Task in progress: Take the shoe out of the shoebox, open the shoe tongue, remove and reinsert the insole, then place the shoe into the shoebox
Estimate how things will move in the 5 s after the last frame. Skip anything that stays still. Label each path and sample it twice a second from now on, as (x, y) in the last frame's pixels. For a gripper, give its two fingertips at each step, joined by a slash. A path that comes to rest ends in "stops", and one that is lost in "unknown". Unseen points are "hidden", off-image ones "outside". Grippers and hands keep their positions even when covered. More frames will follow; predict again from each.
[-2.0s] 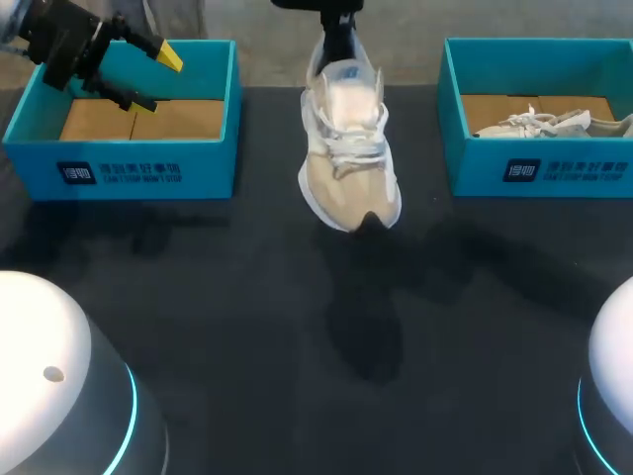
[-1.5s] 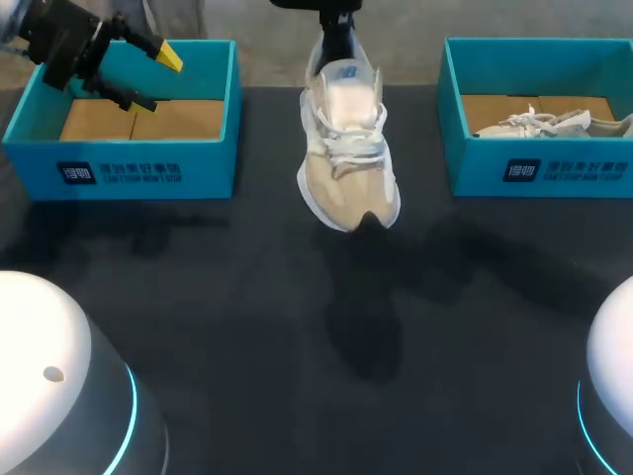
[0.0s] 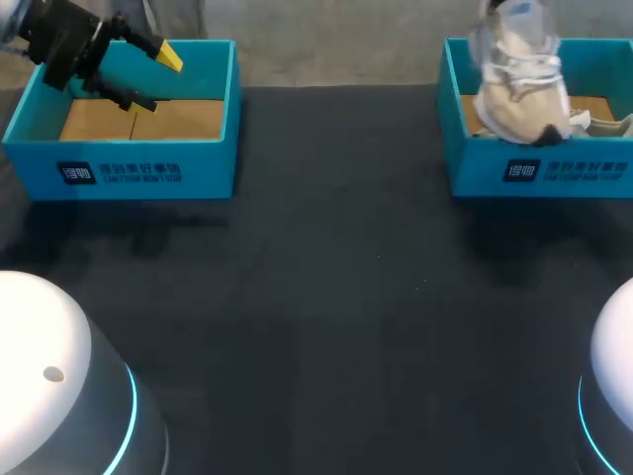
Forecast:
beige and white sneaker: (519, 59) (570, 54) (566, 52) (603, 47) (593, 35) (582, 22) (572, 9) (566, 5) (560, 2) (549, 5) (536, 10)
robot's right gripper: (510, 8)/(511, 1) (563, 3)/outside (564, 2)/outside outside outside outside outside outside outside outside (619, 0)/outside

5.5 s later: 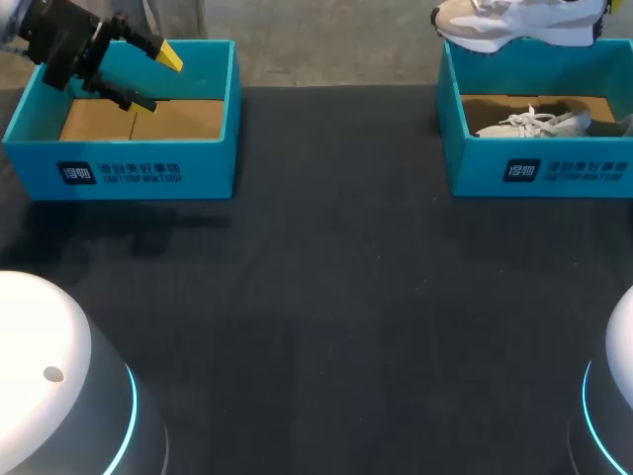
beige and white sneaker: (523, 15) (515, 26) (506, 38) (506, 44) (506, 41) (515, 22) (519, 13) (519, 13) (536, 17) (549, 27) (554, 46)
robot's right gripper: (600, 12)/(609, 12) (586, 25)/(595, 25) (580, 35)/(588, 35) (579, 42)/(588, 41) (580, 39)/(589, 38) (592, 18)/(601, 17) (598, 5)/(608, 4) (599, 5)/(608, 4) (616, 11)/(626, 10) (630, 23)/outside outside

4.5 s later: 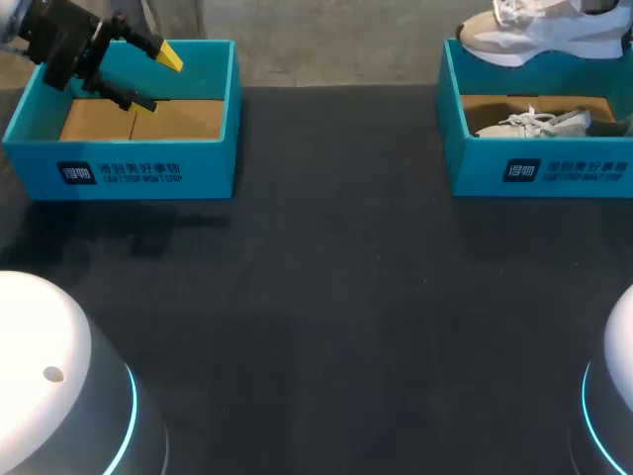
beige and white sneaker: (549, 27) (554, 46) (559, 62) (563, 68) (564, 68) (565, 69) (567, 61) (567, 54) (564, 53) (560, 52) (559, 56)
robot's right gripper: (630, 23)/outside outside outside outside outside outside outside outside outside outside (631, 55)/outside

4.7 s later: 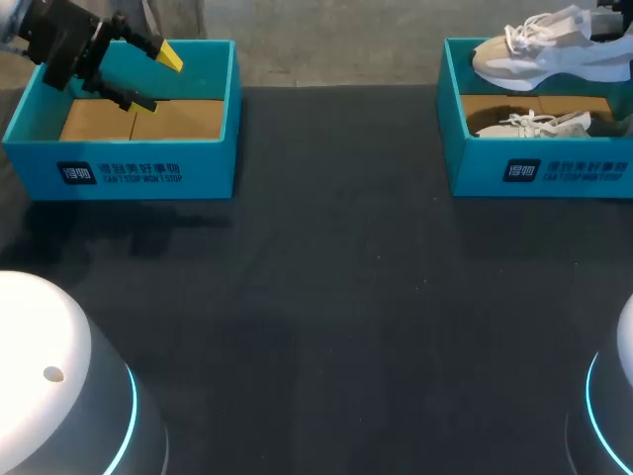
beige and white sneaker: (559, 51) (558, 59) (558, 67) (557, 74) (552, 82) (547, 92) stops
robot's right gripper: outside (631, 58)/outside (629, 68)/outside (628, 75)/outside (621, 86)/(630, 86) (614, 99)/(622, 99) (611, 100)/(620, 101) (608, 98)/(621, 98) (608, 83)/(627, 84) (608, 59)/(629, 61) (604, 46)/(629, 49)

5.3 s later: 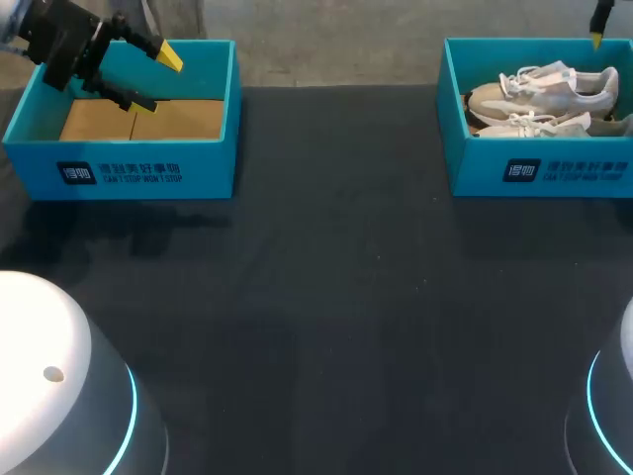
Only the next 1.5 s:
robot's left gripper: (179, 69)/(157, 107) (178, 63)/(155, 103) (169, 33)/(148, 87) (164, 28)/(157, 86)
robot's right gripper: (599, 48)/outside (596, 51)/outside (589, 75)/outside (595, 84)/outside

